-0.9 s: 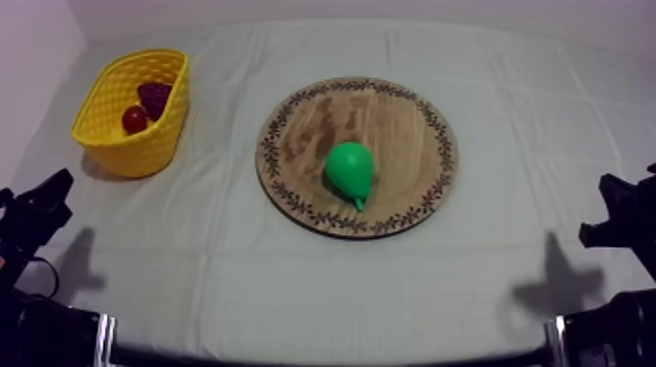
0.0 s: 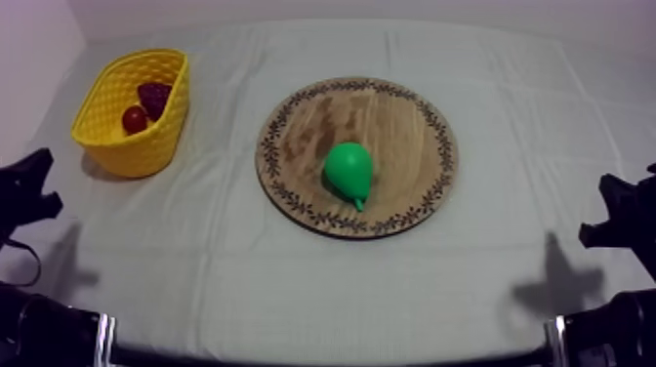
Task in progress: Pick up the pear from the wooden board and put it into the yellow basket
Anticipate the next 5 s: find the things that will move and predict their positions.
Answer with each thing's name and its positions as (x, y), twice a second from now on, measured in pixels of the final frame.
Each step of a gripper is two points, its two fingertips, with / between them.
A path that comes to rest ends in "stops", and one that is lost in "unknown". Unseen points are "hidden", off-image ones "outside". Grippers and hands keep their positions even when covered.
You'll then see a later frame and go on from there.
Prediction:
green plastic pear: (350, 172) (350, 172) (350, 172) (350, 172) (350, 172) (350, 172) (350, 172) (350, 172) (350, 172) (347, 173) (327, 154)
robot's left gripper: (51, 158)/(51, 158) (37, 64)/(37, 64) outside (258, 41)/(258, 41) (314, 86)/(324, 87) (294, 102)/(369, 126) (298, 133)/(376, 150) (305, 155)/(376, 165) (311, 158)/(378, 170) (314, 158)/(370, 170) (320, 160)/(364, 172)

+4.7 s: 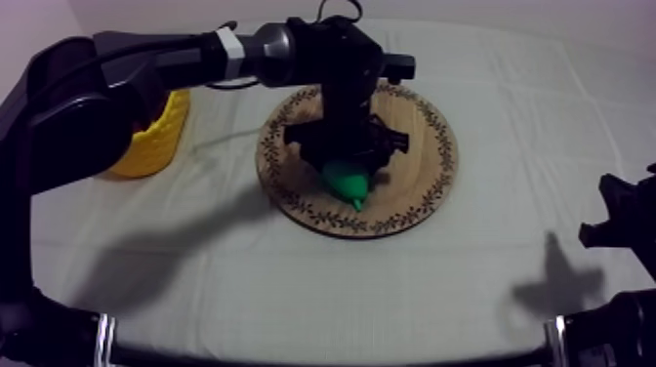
green plastic pear: (345, 173) (315, 141) (270, 108) (172, 71) (128, 71) (135, 97) (145, 114) (149, 125) stops
robot's left gripper: (317, 160)/(366, 172) (316, 153)/(359, 165) (249, 98)/(295, 109) (137, 66)/(179, 72) (115, 67)/(153, 66) (114, 81)/(153, 80) (101, 73)/(158, 66) (84, 40)/(107, 33) (41, 43)/(44, 42) (28, 119)/(29, 119) (43, 152)/(43, 152)

